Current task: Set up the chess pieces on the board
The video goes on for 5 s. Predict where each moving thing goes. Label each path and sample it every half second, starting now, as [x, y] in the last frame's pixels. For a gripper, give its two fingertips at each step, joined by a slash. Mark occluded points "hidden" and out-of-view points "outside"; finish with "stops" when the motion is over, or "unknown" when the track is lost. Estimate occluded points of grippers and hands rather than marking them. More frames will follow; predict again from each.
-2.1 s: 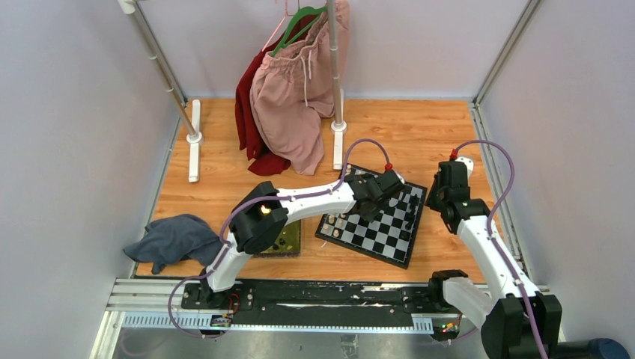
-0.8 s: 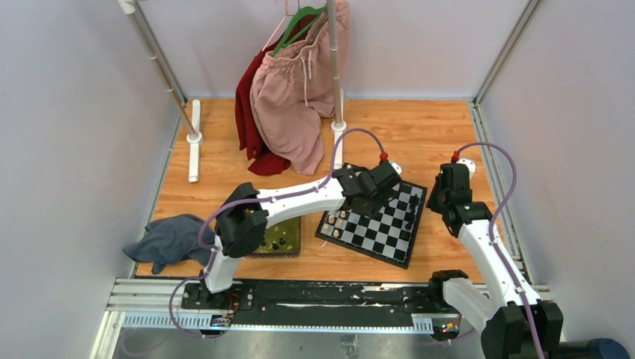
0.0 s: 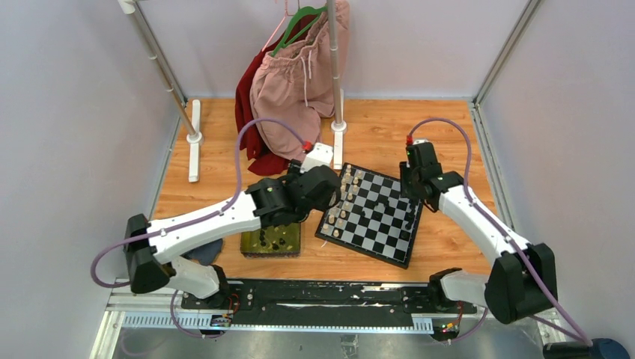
black chess piece: [386, 204] [386, 204] [386, 204] [386, 204] [386, 204] hidden hidden [419, 187] stops
left gripper: [315, 214]/[307, 208] [282, 230]/[273, 225] [278, 233]/[269, 228] [278, 233]/[269, 228] [278, 235]/[269, 230] [277, 236]/[268, 231] [276, 238]/[267, 233] [276, 239]/[267, 234] [279, 239]/[270, 234] [281, 238]/[273, 233] [284, 237]/[275, 232]
right gripper: [403, 197]/[411, 192] [384, 202]/[391, 197] [382, 204]/[389, 200] [384, 205]/[388, 201] [384, 205]/[388, 201] [393, 198]/[397, 195] [405, 189]/[410, 187] [415, 185]/[420, 183] stops

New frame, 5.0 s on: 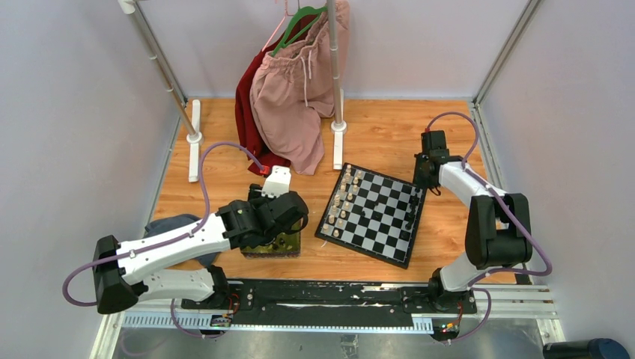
black chess pawn: [372, 202] [372, 202] [372, 202] [372, 202] [372, 202] [372, 202] [373, 202] [379, 198] [394, 193] [403, 190] [407, 189]
right gripper: [416, 189]/[422, 187] [413, 186]/[422, 184] [400, 177]/[409, 174] [375, 185]/[383, 181] [370, 196]/[378, 192] [369, 202]/[376, 198] [371, 202]/[376, 199] [377, 198]/[382, 195] [392, 192]/[397, 190] [401, 189]/[406, 187] [405, 188]/[410, 186]

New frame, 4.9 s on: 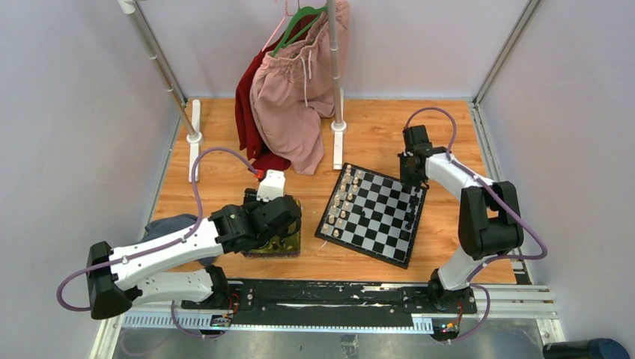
black chess pawn: [378, 213] [378, 213] [378, 213] [378, 213] [378, 213] [378, 213] [378, 213] [378, 213] [378, 213] [382, 210] [394, 199]
left gripper: [279, 240]/[270, 235] [281, 239]/[272, 234] [284, 239]/[275, 234] [287, 238]/[278, 233] [289, 238]/[280, 233] stops
right gripper: [405, 187]/[410, 185] [405, 188]/[410, 186] [400, 188]/[406, 185] [389, 186]/[397, 183] [381, 192]/[390, 188] [376, 207]/[384, 202] [375, 211]/[382, 207] [376, 212]/[382, 208] [376, 213]/[381, 210] [380, 209]/[385, 207] [392, 198]/[397, 196]

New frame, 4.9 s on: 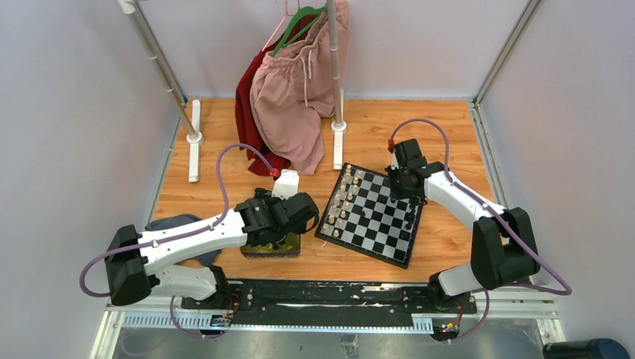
right gripper: [391, 198]/[396, 196] [402, 195]/[407, 193] [402, 195]/[407, 193] [403, 195]/[408, 193] [403, 195]/[408, 193] [403, 195]/[408, 193] [403, 194]/[411, 192] [393, 194]/[400, 191] [364, 203]/[371, 198] [361, 208]/[368, 203] [359, 213]/[366, 208]

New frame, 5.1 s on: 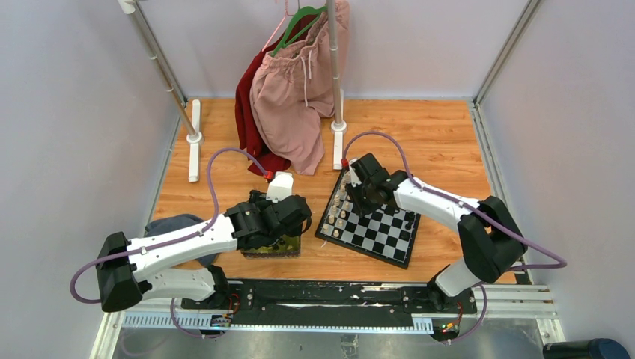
black chess pawn: [362, 213] [362, 213] [374, 208] [390, 204] [400, 204] stops
right gripper: [358, 213]/[365, 208] [360, 214]/[365, 210] [372, 208]/[377, 205] [388, 204]/[393, 201] [398, 204]/[403, 201] [399, 205]/[404, 202] [399, 205]/[404, 202] [397, 204]/[403, 201] stops

